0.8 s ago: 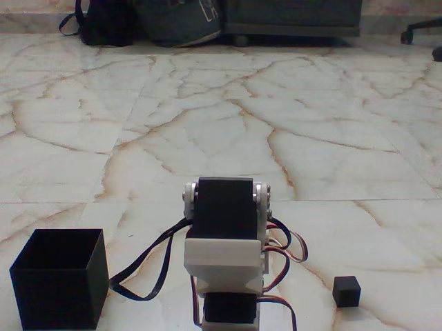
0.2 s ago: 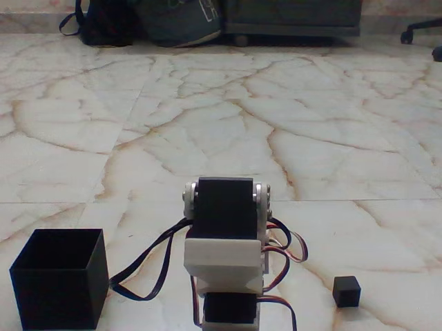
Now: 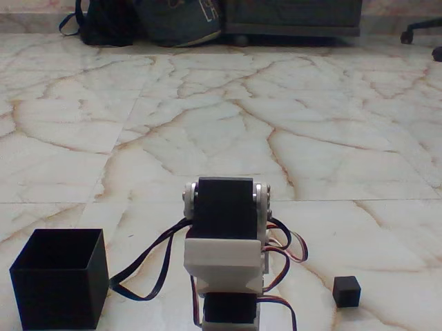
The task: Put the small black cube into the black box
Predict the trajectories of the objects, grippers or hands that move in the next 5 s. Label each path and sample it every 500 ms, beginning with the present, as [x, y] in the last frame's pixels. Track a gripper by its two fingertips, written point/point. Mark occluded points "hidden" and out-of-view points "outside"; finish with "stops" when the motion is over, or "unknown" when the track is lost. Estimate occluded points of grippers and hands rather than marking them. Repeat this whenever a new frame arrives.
small black cube: [347, 292] [347, 292] [349, 292] [352, 292] [342, 282] [294, 223] [173, 205] [74, 212] hidden hidden hidden
gripper: outside [241, 294]/[241, 298] [335, 268]/[336, 273] [356, 287]/[357, 292] [356, 300]/[357, 303] [300, 238]/[300, 240] [174, 219]/[174, 222] [73, 222]/[72, 225] [72, 233]/[71, 239] [209, 234]/[209, 239] [238, 310]/[238, 317]

